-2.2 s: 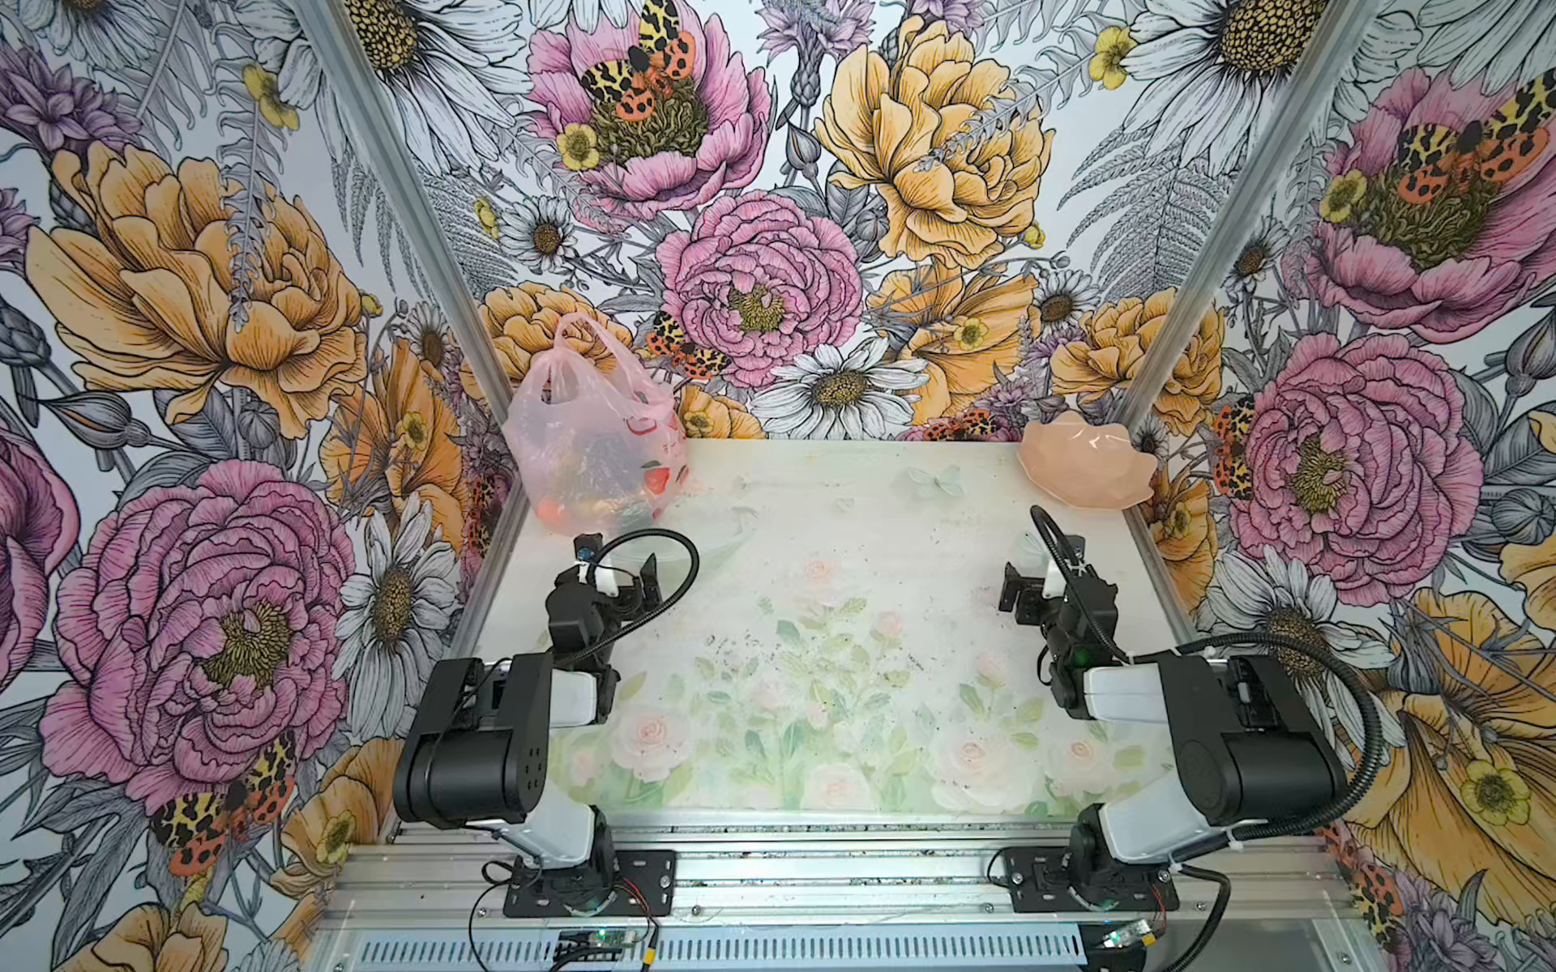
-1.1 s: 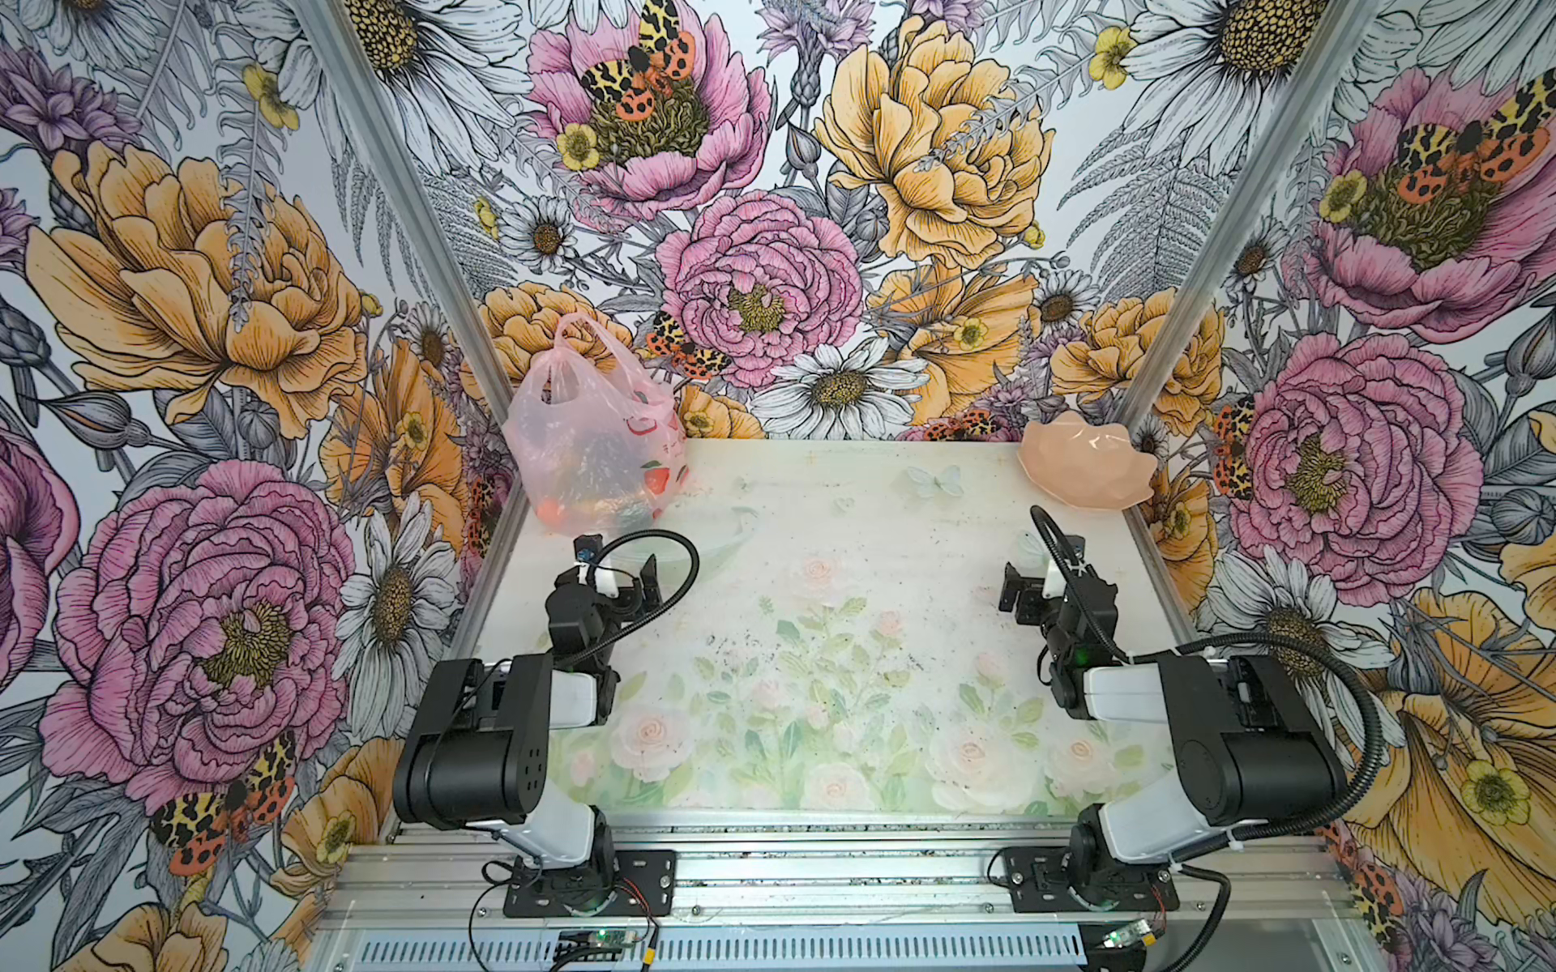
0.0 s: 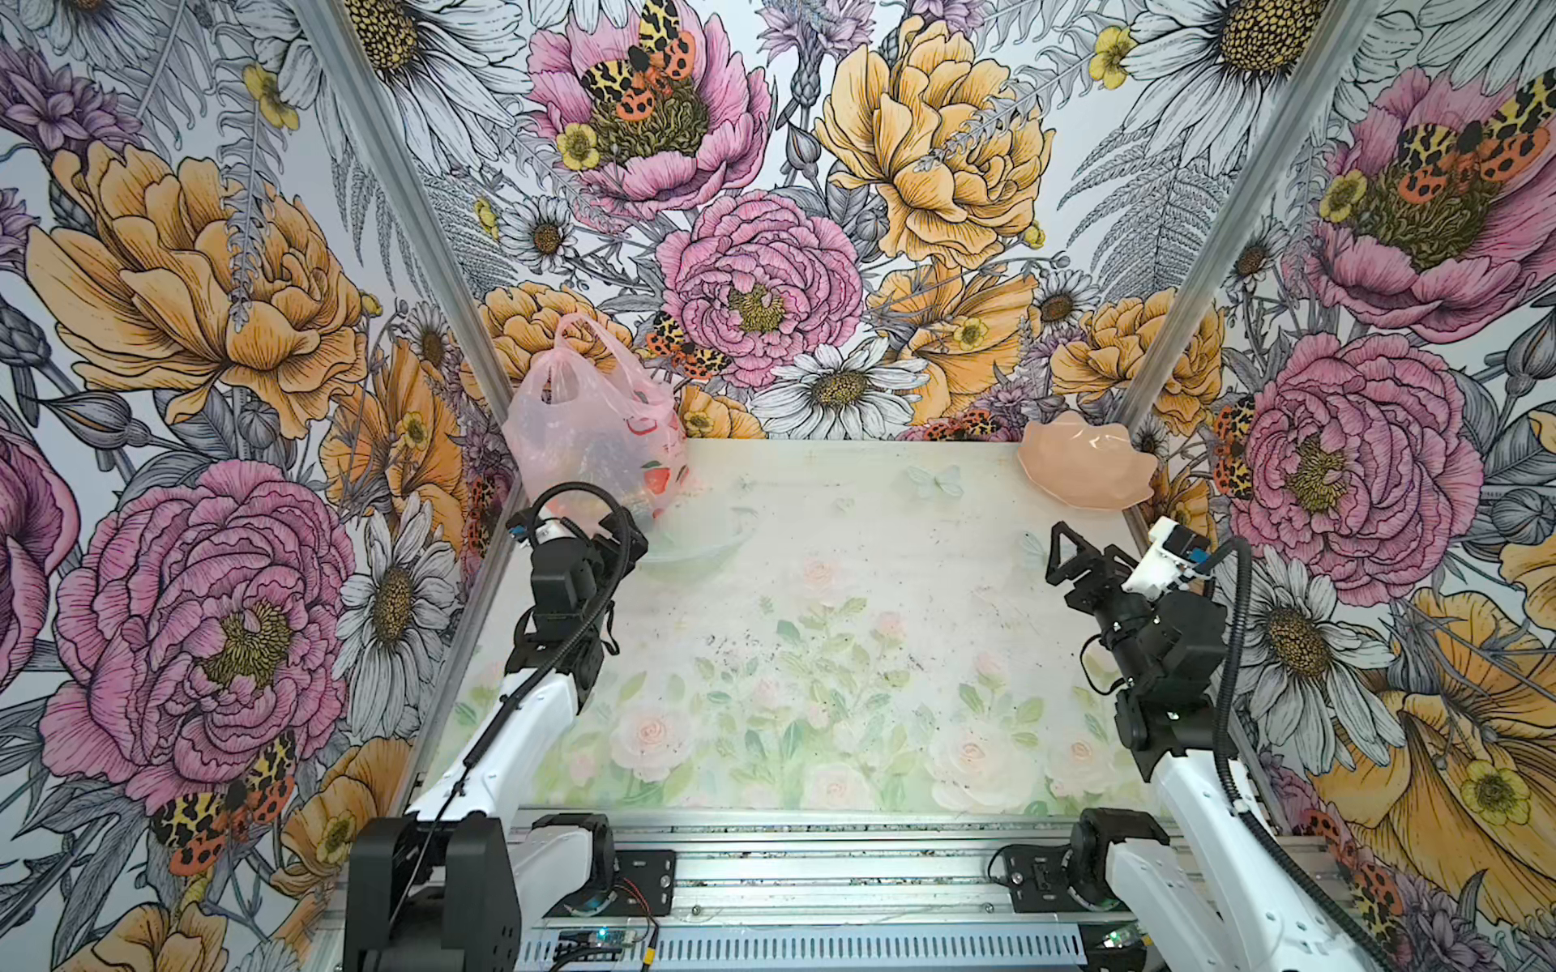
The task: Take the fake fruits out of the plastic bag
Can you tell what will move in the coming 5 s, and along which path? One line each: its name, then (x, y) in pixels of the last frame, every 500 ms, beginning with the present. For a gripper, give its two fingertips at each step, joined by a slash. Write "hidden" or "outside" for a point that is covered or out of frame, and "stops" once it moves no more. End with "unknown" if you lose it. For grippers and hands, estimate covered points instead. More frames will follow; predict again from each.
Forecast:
pink plastic bag: (593, 437) (593, 437) (596, 437) (604, 437) (640, 440) (741, 460) (827, 523) (827, 541) (824, 546) (816, 585) (805, 594)
dark grape bunch: hidden hidden hidden hidden hidden hidden hidden (844, 535) hidden (832, 576) (829, 577)
bumpy green fruit: hidden hidden hidden hidden hidden hidden hidden (810, 571) hidden (776, 566) (776, 566)
left gripper: (574, 513)/(627, 508) (616, 438)/(663, 438) (606, 404)/(643, 404) (598, 400)/(632, 400) (661, 427)/(691, 430) (801, 497)/(819, 505) (810, 583)/(823, 589) (761, 563)/(770, 570) (751, 531)/(757, 539) (731, 583)/(736, 592) (721, 583)/(731, 596)
right gripper: (1058, 525)/(1050, 578) (995, 531)/(1000, 584) (987, 535)/(993, 589) (983, 537)/(989, 590) (977, 531)/(983, 582) (948, 516)/(957, 564) (895, 506)/(905, 547) (885, 481)/(888, 506) (907, 487)/(905, 505) (909, 573)/(907, 601) (899, 593)/(900, 627)

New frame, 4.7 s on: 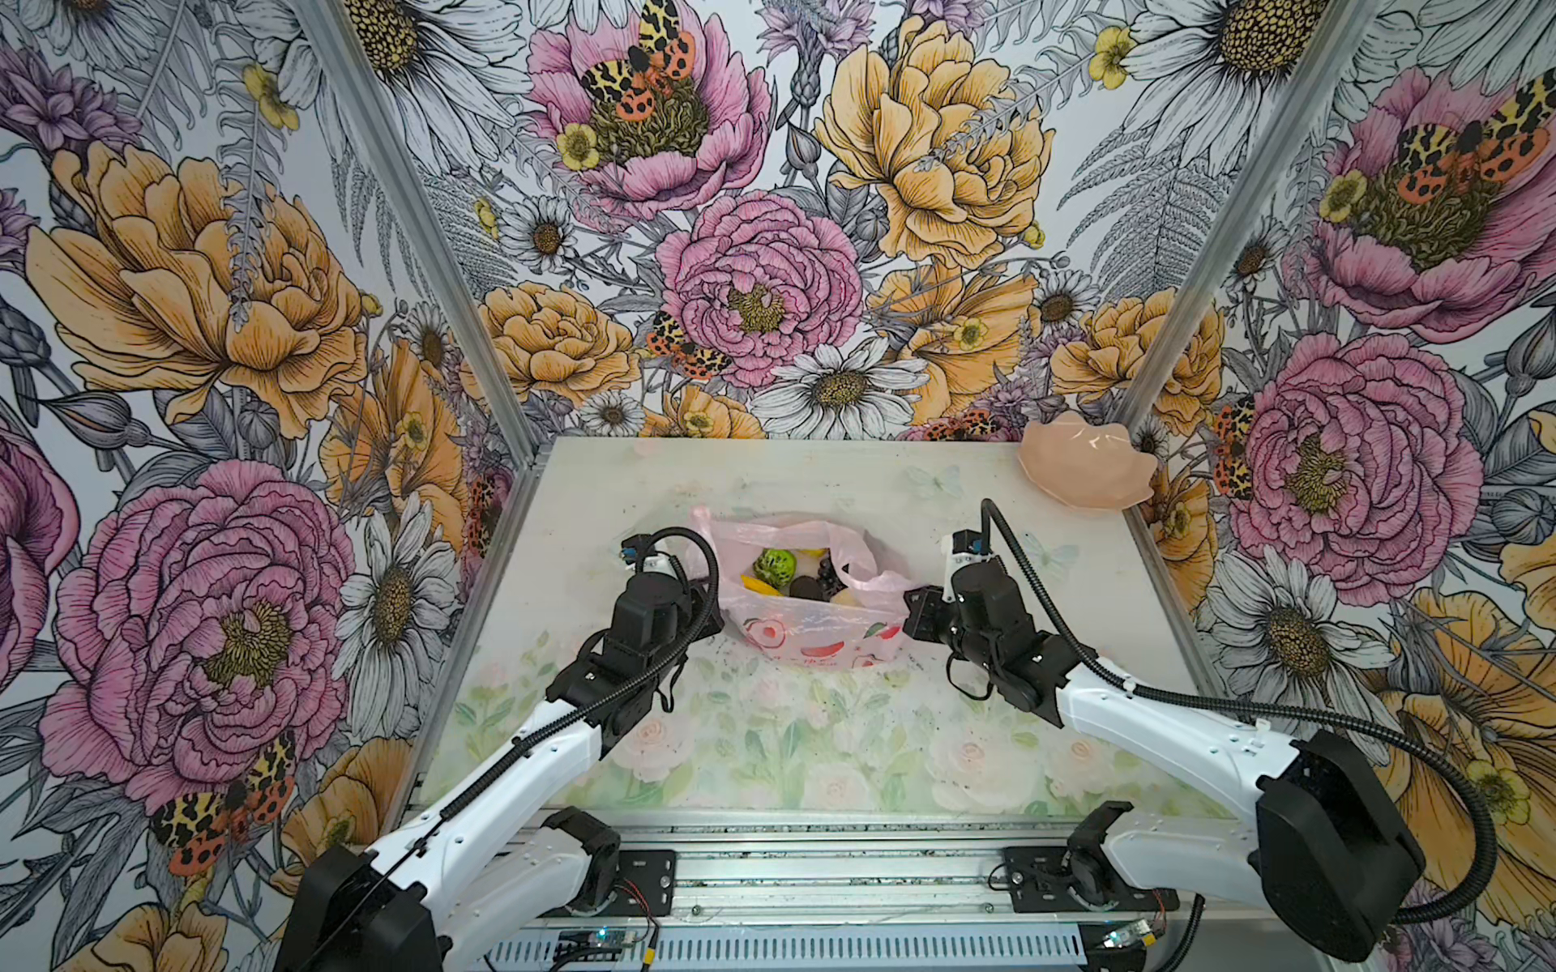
pink plastic bag: (807, 593) (803, 595) (796, 595) (797, 593) (816, 586) (834, 579) (836, 580) (834, 581) (822, 587) (824, 598) (824, 600)
dark grape bunch: (829, 576) (829, 578) (830, 577) (835, 572) (842, 566) (848, 560) (847, 559) (846, 560) (847, 566) (867, 582) (851, 593)
left gripper: (715, 603)/(720, 612) (726, 566)/(741, 582) (773, 549)/(788, 565) (777, 566)/(789, 578) (773, 575)/(782, 586) (769, 584)/(776, 594) (774, 584)/(781, 594) (773, 584)/(780, 594) (748, 588)/(755, 598) (710, 590)/(715, 600) (753, 582)/(758, 594)
right gripper: (907, 595)/(907, 625) (891, 592)/(893, 628) (883, 592)/(888, 634) (888, 595)/(894, 636) (902, 582)/(910, 625) (915, 570)/(927, 614) (875, 577)/(888, 619) (844, 563)/(861, 603) (873, 559)/(882, 583) (919, 559)/(924, 566) (883, 561)/(890, 569)

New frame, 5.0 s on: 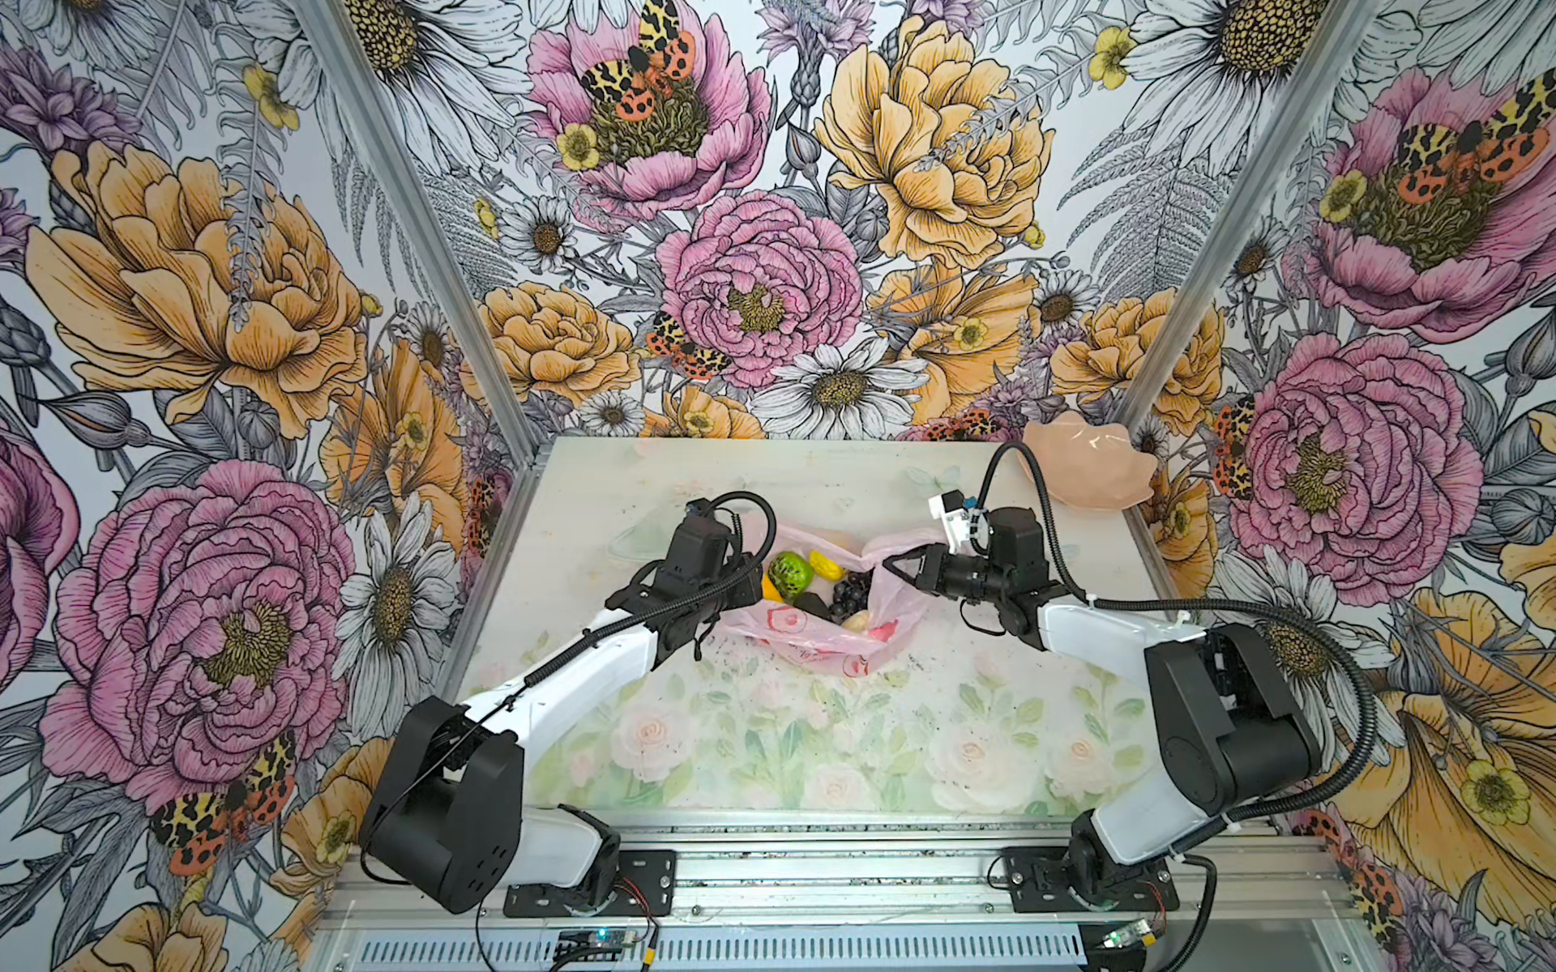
pink plastic bag: (824, 600) (819, 600) (814, 588) (817, 588) (819, 588) (801, 574) (786, 567) (778, 572) (787, 576) (798, 577) (802, 576)
dark grape bunch: (851, 593) (851, 593) (856, 571) (850, 576) (843, 581) (837, 563) (819, 557) (800, 565) stops
yellow banana: (776, 595) (776, 600) (737, 583) (750, 595) (763, 605) (736, 590) (722, 586) (735, 596) (741, 604) (747, 609) (757, 613)
bumpy green fruit: (790, 573) (793, 576) (771, 576) (769, 577) (768, 578) (760, 573) (742, 569) (727, 569) (733, 575) stops
yellow lemon: (824, 566) (824, 566) (810, 566) (807, 565) (805, 564) (797, 560) (779, 555) (761, 555) stops
dark avocado: (812, 605) (812, 605) hidden hidden (797, 605) hidden hidden (759, 584) stops
beige pear: (858, 622) (858, 622) hidden hidden (856, 615) hidden hidden (819, 587) stops
left gripper: (751, 583)/(756, 595) (773, 569)/(780, 581) (708, 573)/(712, 583) (723, 580)/(727, 589) (737, 587)/(742, 596) (706, 586)/(711, 595) (690, 576)/(695, 585) (701, 574)/(706, 585) (712, 610)/(717, 621) (724, 637)/(729, 647) (746, 641)/(751, 651)
right gripper: (883, 561)/(890, 569) (887, 561)/(895, 569) (917, 547)/(921, 556) (905, 544)/(911, 563) (894, 544)/(900, 571) (889, 536)/(893, 552) (878, 531)/(884, 541) (862, 550)/(869, 560) (870, 552)/(877, 562) (872, 532)/(879, 541) (877, 524)/(895, 552)

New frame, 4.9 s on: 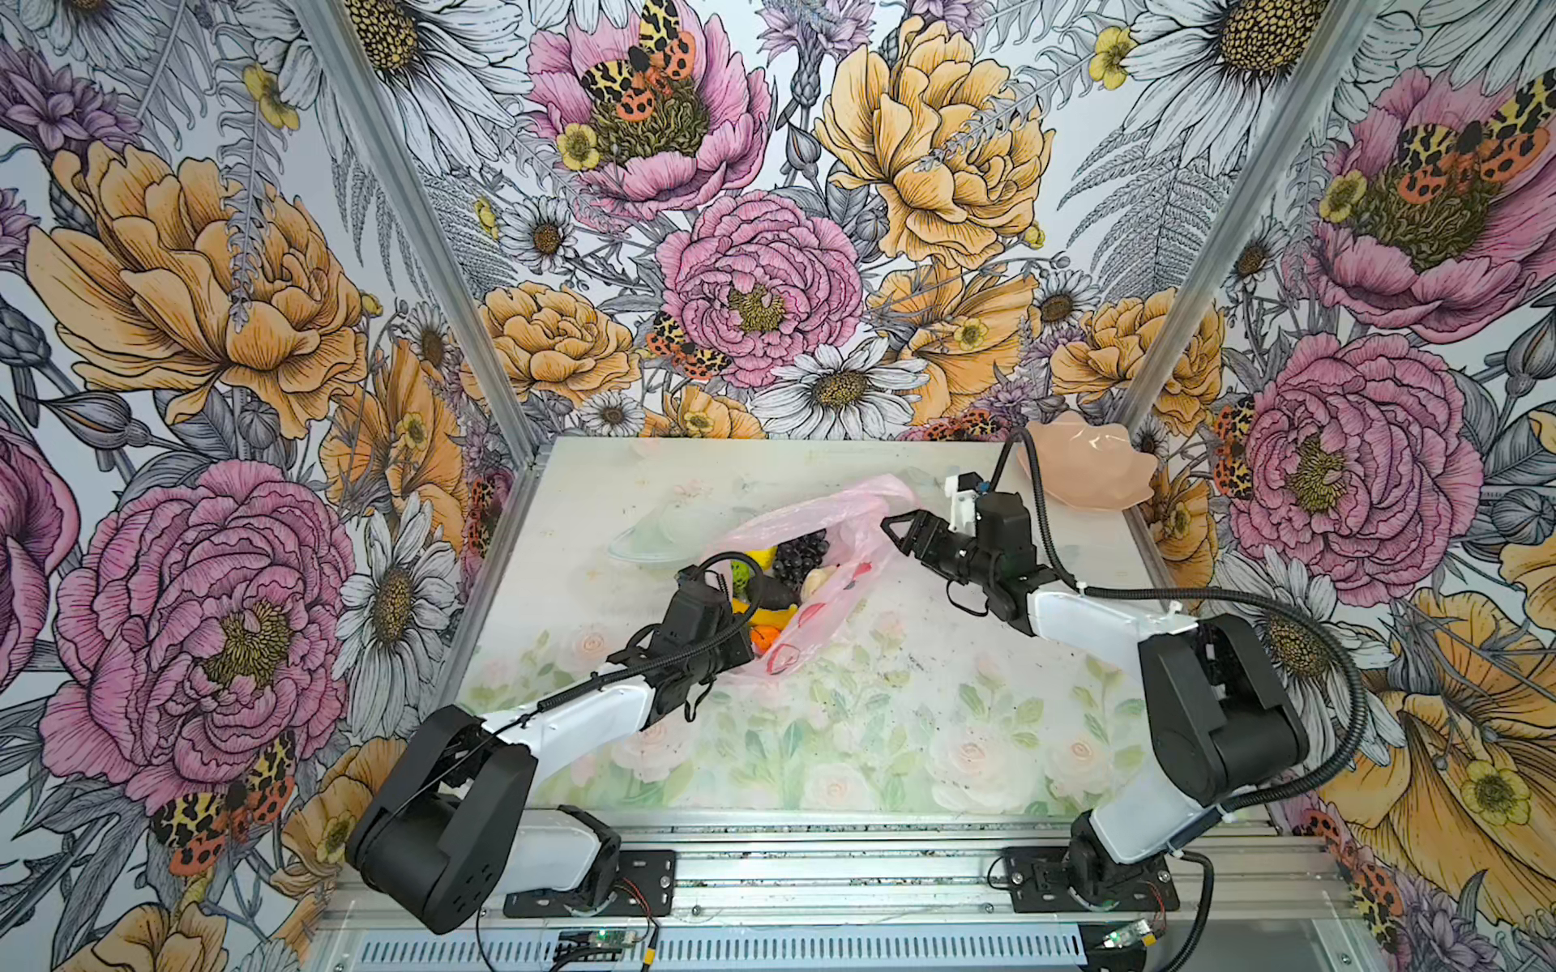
pink plastic bag: (802, 576) (800, 576) (793, 582) (782, 588) (769, 585) (763, 578) (760, 579) (751, 577) (759, 574) stops
dark grape bunch: (800, 556) (800, 557) (801, 560) (798, 567) (780, 566) (766, 556) stops
yellow lemon: (756, 564) (759, 564) (760, 562) (758, 567) (740, 568) (724, 561) (722, 561) (718, 558) (721, 559) stops
beige pear: (819, 583) (820, 583) (823, 586) (826, 582) (817, 577) (801, 578) (800, 576) (798, 558) hidden hidden (795, 564)
left gripper: (744, 642)/(749, 651) (757, 636)/(762, 646) (739, 597)/(747, 605) (705, 574)/(713, 582) (687, 574)/(695, 584) (701, 578)/(709, 588) (698, 582)/(705, 591) (683, 595)/(691, 605) (702, 594)/(709, 603) stops
right gripper: (883, 520)/(902, 549) (847, 548)/(852, 572) (865, 565)/(867, 589) (879, 569)/(880, 591) (855, 559)/(860, 579) (815, 551)/(825, 576) (796, 537)/(807, 567) (782, 500)/(791, 528) (778, 531)/(790, 564) (755, 566)/(771, 605) (791, 601)/(803, 635)

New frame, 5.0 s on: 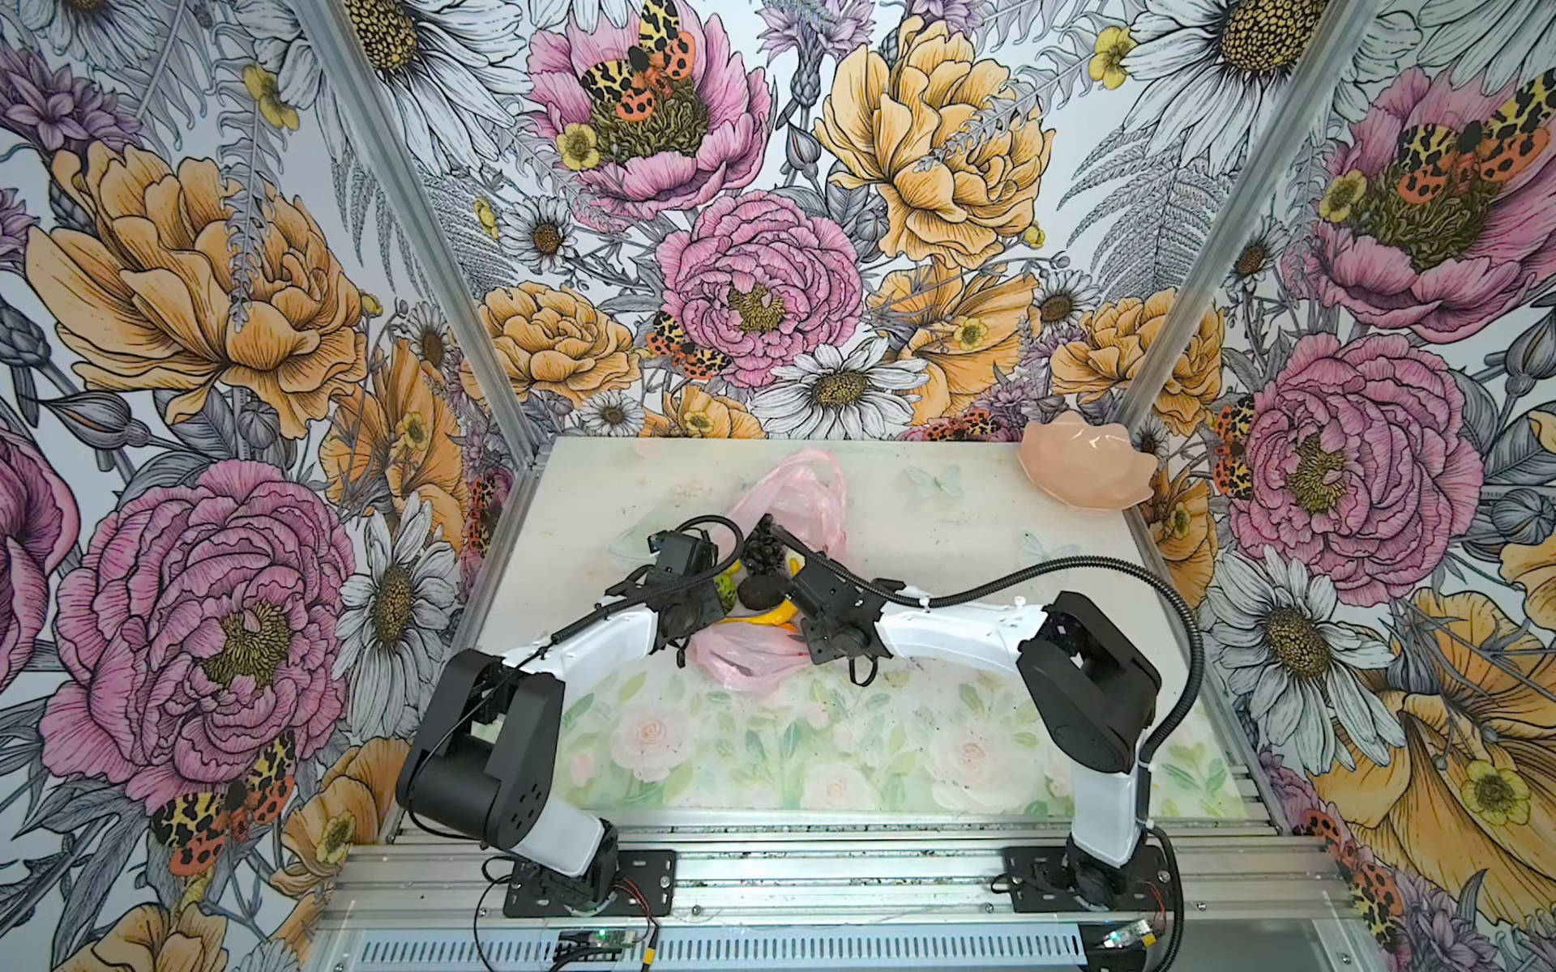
pink plastic bag: (766, 573) (739, 575) (708, 566) (727, 571) stops
peach scalloped bowl: (1087, 462) (1087, 462) (1087, 462) (1087, 462) (1087, 462) (1087, 462) (1085, 462) (1083, 462) (1066, 464) (1031, 475) (966, 527)
dark grape bunch: (763, 549) (748, 543) (708, 537) stops
yellow banana: (761, 612) (734, 609) (710, 600) (727, 603) stops
bumpy green fruit: (724, 586) (702, 584) (664, 588) stops
yellow lemon: (729, 566) (714, 557) (673, 556) hidden hidden hidden hidden hidden hidden hidden hidden
dark avocado: (761, 590) (746, 589) (712, 583) stops
beige pear: (795, 564) hidden (751, 549) stops
left gripper: (710, 603)/(717, 612) (670, 606)/(677, 616) (644, 610)/(652, 620) (673, 629)/(681, 639) stops
right gripper: (793, 600)/(805, 634) (772, 606)/(782, 640) (746, 593)/(756, 627) (778, 617)/(788, 651) (880, 542)/(885, 573) (1019, 523)/(1040, 518) (1085, 503)/(1112, 487) (1086, 494)/(1108, 483) (1076, 493)/(1091, 491) (1058, 502)/(1068, 510) (1013, 554)/(1021, 563)

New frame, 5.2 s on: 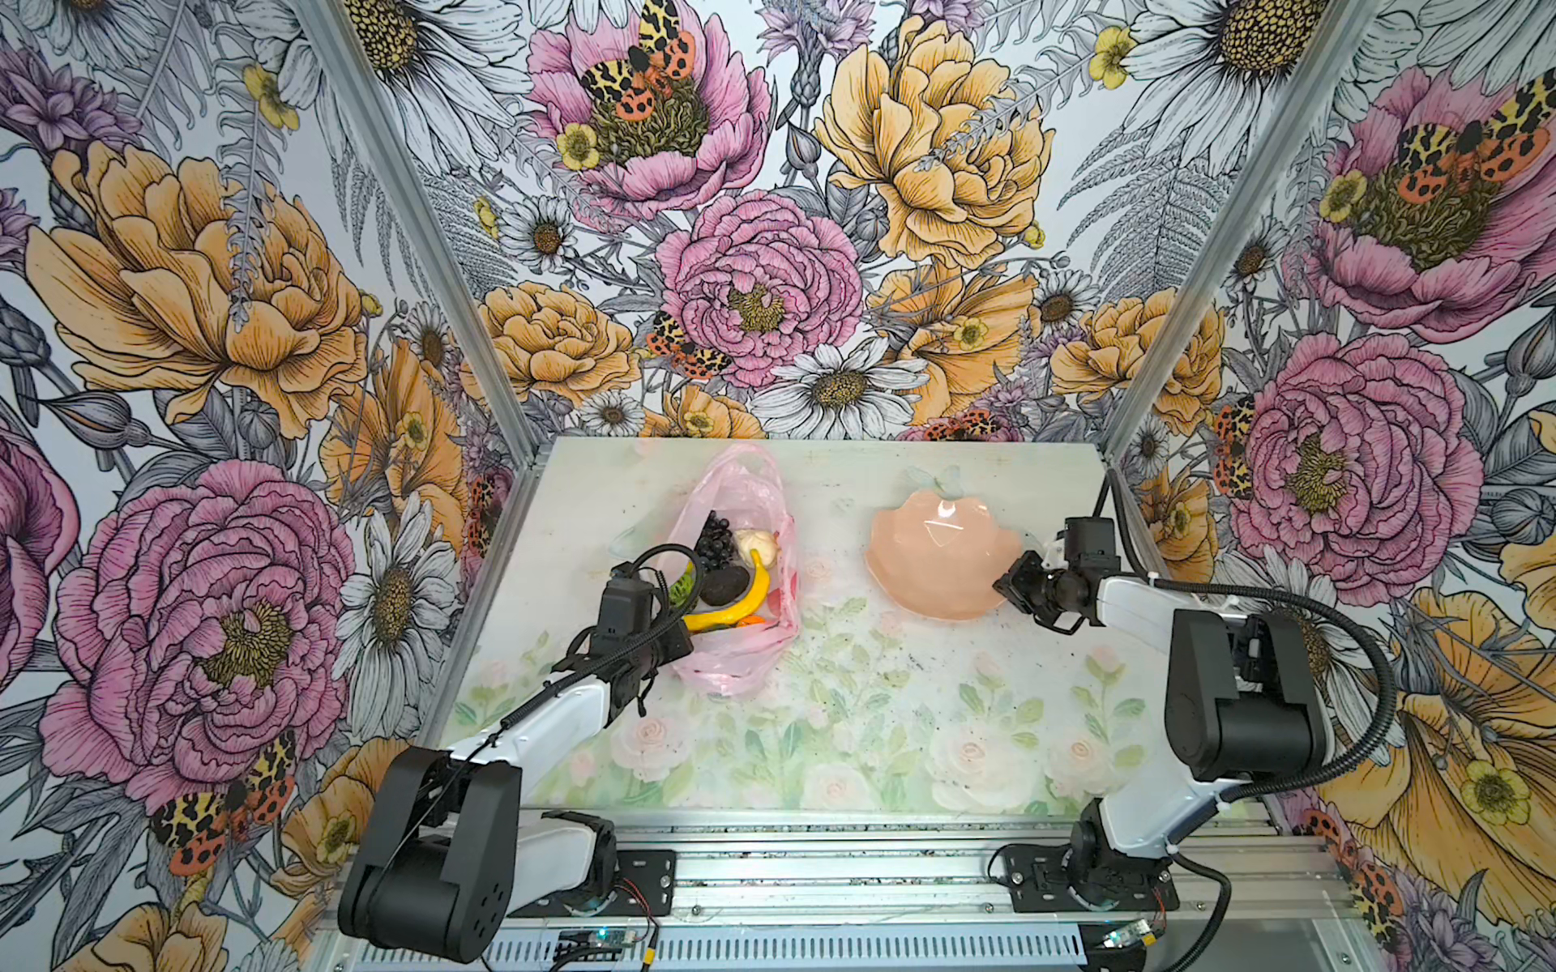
pink plastic bag: (732, 571) (737, 571) (732, 571) (713, 574) (695, 580) (695, 585) (695, 588) (681, 584) (668, 587) (666, 596) (672, 606)
peach scalloped bowl: (943, 556) (887, 617) (873, 625) stops
dark grape bunch: (715, 542) (717, 542) (715, 542) (704, 547) (688, 555) stops
yellow banana: (729, 603) (734, 603) (732, 603) (720, 603) (709, 606) (702, 612) (696, 617) (661, 622) stops
bumpy green fruit: (678, 588) (683, 588) (678, 588) (664, 595) (648, 605) (645, 607) (640, 605) (634, 597) stops
dark avocado: (722, 586) (727, 583) (724, 583) (712, 589) (696, 601) (692, 605) (691, 605) (682, 603) stops
beige pear: (756, 549) (759, 547) (756, 549) (747, 555) (732, 565) (729, 566) (729, 566) (727, 575) stops
left gripper: (681, 634)/(688, 644) (686, 634)/(693, 644) (678, 634)/(686, 644) (650, 631)/(656, 641) (629, 635)/(634, 644) (643, 649)/(648, 659) (651, 656)/(656, 665) (623, 641)/(628, 650) (600, 623)/(604, 633) (610, 649)/(615, 658) (618, 681)/(623, 691)
right gripper: (994, 583)/(1004, 590) (946, 632)/(953, 639) (931, 637)/(938, 644) (917, 595)/(935, 620) (848, 559)/(862, 593) (766, 543)/(778, 578) (755, 526)/(764, 560) (747, 536)/(752, 570) (737, 563)/(739, 599) (737, 576)/(741, 612) (741, 553)/(742, 588)

